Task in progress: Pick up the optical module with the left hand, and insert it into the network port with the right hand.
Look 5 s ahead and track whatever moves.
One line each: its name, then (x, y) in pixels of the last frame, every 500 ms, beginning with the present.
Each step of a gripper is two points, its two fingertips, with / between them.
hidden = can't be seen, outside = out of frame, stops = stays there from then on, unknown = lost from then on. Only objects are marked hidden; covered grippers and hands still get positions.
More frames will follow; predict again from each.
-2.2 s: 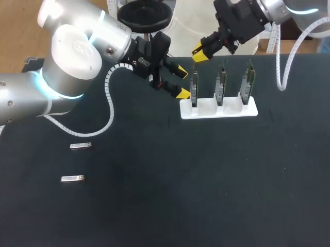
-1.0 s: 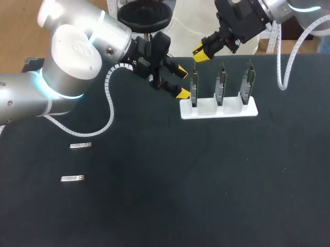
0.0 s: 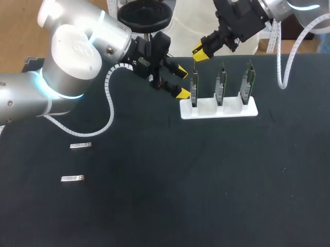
silver optical module: (195, 62) (195, 63) (195, 63) (195, 64) (195, 63) (195, 63) (195, 63) (195, 64) (195, 67) (195, 70) (195, 73)
robot's right gripper: (195, 57)/(194, 54) (195, 58)/(194, 55) (195, 59)/(194, 56) (194, 58)/(194, 55) (195, 58)/(194, 55) (194, 57)/(193, 54) (194, 58)/(194, 55) (194, 59)/(194, 56) (195, 61)/(194, 57) (197, 65)/(195, 48) (198, 59)/(197, 50)

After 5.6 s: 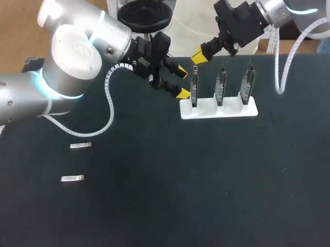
robot's right gripper: (194, 60)/(194, 60) (193, 62)/(193, 62) (193, 64)/(193, 64) (194, 65)/(194, 65) (194, 65)/(194, 65) (194, 66)/(194, 66) (193, 60)/(193, 60) (205, 55)/(205, 54) (227, 55)/(226, 55) (236, 59)/(236, 59) (237, 62)/(237, 62)

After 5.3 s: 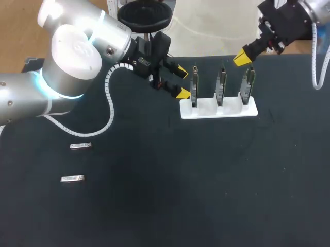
robot's left gripper: (186, 76)/(188, 94) (186, 76)/(188, 94) (186, 76)/(188, 94) (186, 76)/(188, 94) (186, 76)/(188, 94) (186, 76)/(188, 94) (171, 69)/(176, 90) (139, 79)/(144, 104) (105, 101)/(110, 127) (87, 121)/(94, 147) (77, 131)/(81, 157)
robot's right gripper: (236, 63)/(236, 62) (234, 64)/(234, 64) (233, 64)/(233, 64) (233, 66)/(232, 63) (236, 72)/(229, 58) stops

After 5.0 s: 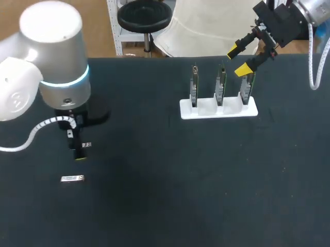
silver optical module: (81, 146) (81, 146) (81, 146) (81, 146) (81, 146) (81, 146) (82, 146) (85, 142) (96, 125) (115, 97) (138, 72)
robot's left gripper: (77, 131)/(81, 157) (76, 135)/(75, 161) (74, 135)/(74, 161) (74, 137)/(74, 162) (74, 140)/(75, 164) (73, 141)/(75, 165) (74, 147)/(75, 154) (76, 147)/(76, 151) (90, 130)/(91, 133) (106, 100)/(108, 104) (133, 76)/(135, 79)

